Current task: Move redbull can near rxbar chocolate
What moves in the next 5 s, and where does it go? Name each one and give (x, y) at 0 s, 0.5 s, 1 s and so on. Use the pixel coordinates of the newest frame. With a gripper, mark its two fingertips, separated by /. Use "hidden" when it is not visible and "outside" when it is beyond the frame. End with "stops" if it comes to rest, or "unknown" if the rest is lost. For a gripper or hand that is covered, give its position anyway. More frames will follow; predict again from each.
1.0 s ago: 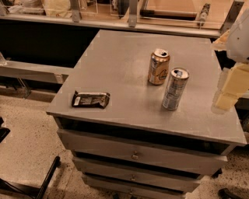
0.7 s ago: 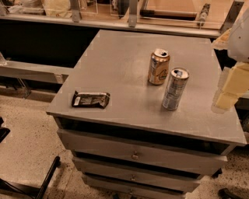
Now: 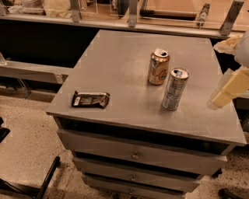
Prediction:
slim silver Red Bull can: (175, 89) (175, 89) (175, 89) (175, 89) (175, 89) (175, 87) (174, 87) (173, 88) (170, 87) (164, 80) (158, 77)
robot gripper with yellow fingers: (211, 106)/(215, 47) (196, 100)/(203, 50) (188, 98)/(196, 54) (183, 97)/(191, 58) (179, 95)/(186, 59) (174, 85)/(178, 65) (172, 83)/(175, 68) (171, 84)/(174, 68) (168, 83)/(171, 66) (161, 76)/(164, 59) (155, 73)/(160, 56)

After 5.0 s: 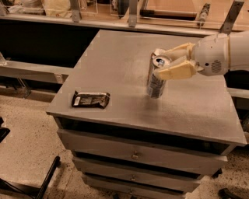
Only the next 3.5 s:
slim silver Red Bull can: (158, 77) (141, 82) (124, 87) (121, 85) (118, 84) stops
robot gripper with yellow fingers: (155, 73)/(160, 56) (138, 78)/(142, 61) (120, 83)/(124, 66) (116, 81)/(121, 65) (113, 80)/(118, 64) (111, 82)/(117, 61) (112, 92)/(123, 54) (112, 79)/(122, 37)

